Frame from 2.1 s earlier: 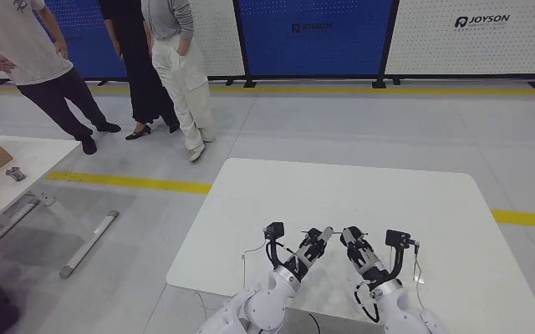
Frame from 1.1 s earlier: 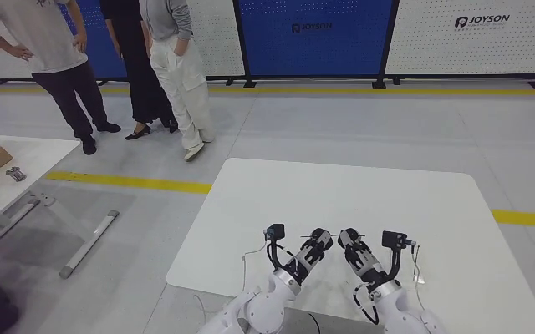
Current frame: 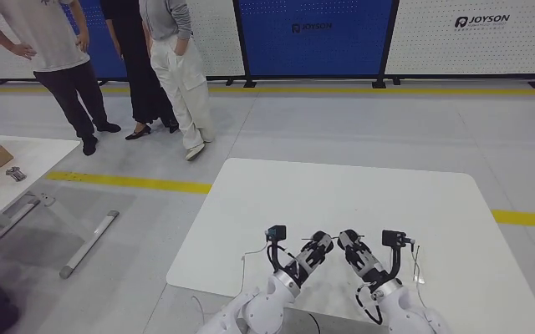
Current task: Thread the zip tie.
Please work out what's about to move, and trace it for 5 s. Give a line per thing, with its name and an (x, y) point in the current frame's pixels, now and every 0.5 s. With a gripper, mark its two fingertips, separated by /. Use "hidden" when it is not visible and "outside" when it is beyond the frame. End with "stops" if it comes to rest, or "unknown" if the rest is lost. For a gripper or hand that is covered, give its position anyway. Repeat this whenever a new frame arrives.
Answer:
robot's right gripper: (339, 233)/(340, 233) (338, 234)/(338, 234) (340, 234)/(341, 234) (341, 233)/(341, 233) (339, 232)/(342, 233) (336, 234)/(355, 236) (342, 233)/(343, 233) (342, 234)/(342, 234) (344, 233)/(344, 233) (343, 232)/(344, 232) (341, 234)/(366, 238)

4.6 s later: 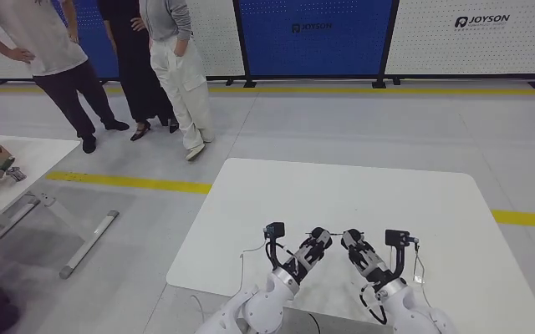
black zip tie: (336, 234) (335, 231) (328, 224) (334, 229) (334, 231) (335, 233) stops
robot's left gripper: (328, 230)/(328, 230) (328, 227)/(328, 227) (321, 220)/(321, 220) (327, 225)/(327, 225) (327, 227)/(327, 227) stops
robot's right gripper: (342, 232)/(343, 232) (340, 235)/(368, 239) (338, 238)/(373, 239) (332, 238)/(368, 236) (334, 236)/(352, 234) (330, 238)/(347, 235) (331, 237)/(345, 234) (337, 236)/(337, 236) (334, 238)/(335, 238) (329, 239)/(343, 236) (346, 235)/(358, 234)

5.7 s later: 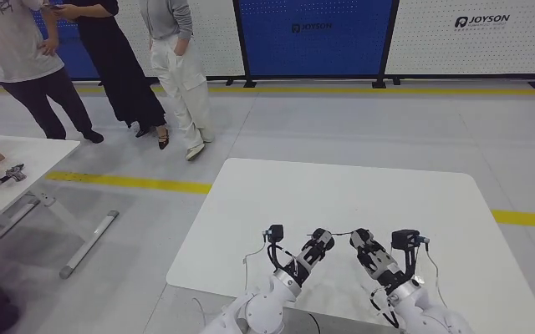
robot's right gripper: (350, 232)/(352, 232) (345, 234)/(345, 234) (337, 238)/(359, 234) (340, 240)/(351, 238) (333, 239)/(344, 236) (332, 237)/(340, 236) (337, 236)/(337, 236) (333, 239)/(334, 239) stops

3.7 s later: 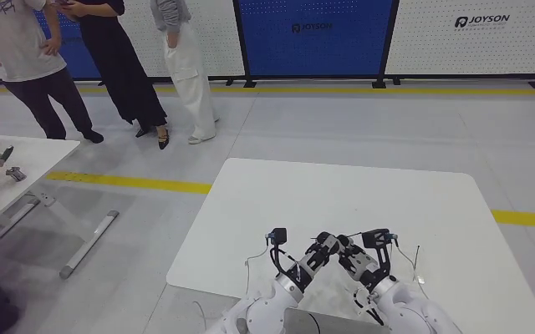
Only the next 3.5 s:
black zip tie: (342, 237) (339, 237) (337, 238) (327, 233) (311, 226) (295, 218) (290, 215) (288, 215)
robot's left gripper: (335, 234)/(335, 234) (333, 233)/(333, 233) (332, 232)/(332, 232) (326, 226)/(326, 226) (305, 213)/(305, 213) (299, 212)/(299, 212) (290, 209)/(290, 209) (290, 209)/(291, 209)
robot's right gripper: (333, 240)/(333, 240) (332, 241)/(332, 241) (332, 242)/(332, 242) (335, 236)/(343, 235) (403, 228)/(409, 235) (417, 231)/(423, 240) (468, 222)/(456, 236) (467, 222)/(456, 236)

